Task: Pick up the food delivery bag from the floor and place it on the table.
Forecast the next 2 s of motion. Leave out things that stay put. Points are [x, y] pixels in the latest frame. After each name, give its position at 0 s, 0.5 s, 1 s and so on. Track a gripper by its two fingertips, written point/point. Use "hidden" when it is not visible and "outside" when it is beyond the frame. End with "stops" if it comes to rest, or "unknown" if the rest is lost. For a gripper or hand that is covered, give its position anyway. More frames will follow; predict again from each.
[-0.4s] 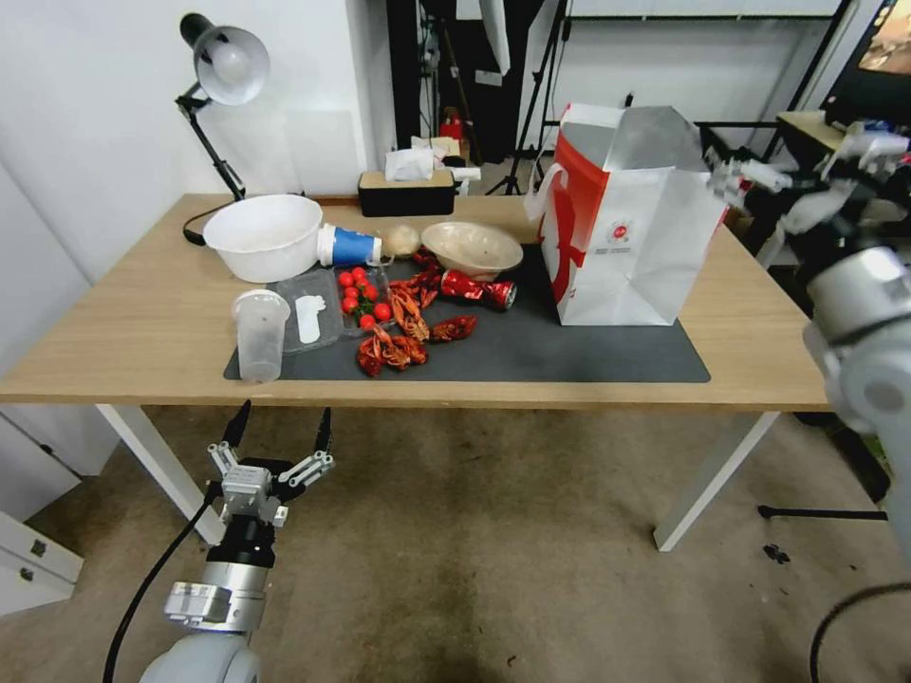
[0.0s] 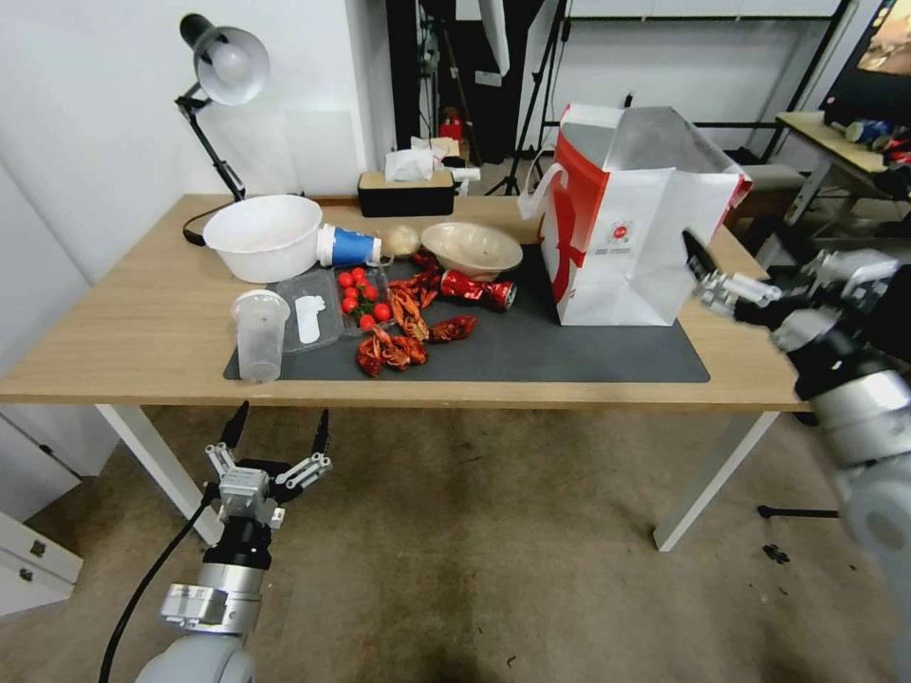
robot's right gripper: [770, 220]/[686, 234] [721, 321]/[643, 332] [696, 406]/[625, 413] [692, 429]/[622, 433] [692, 429]/[622, 433]

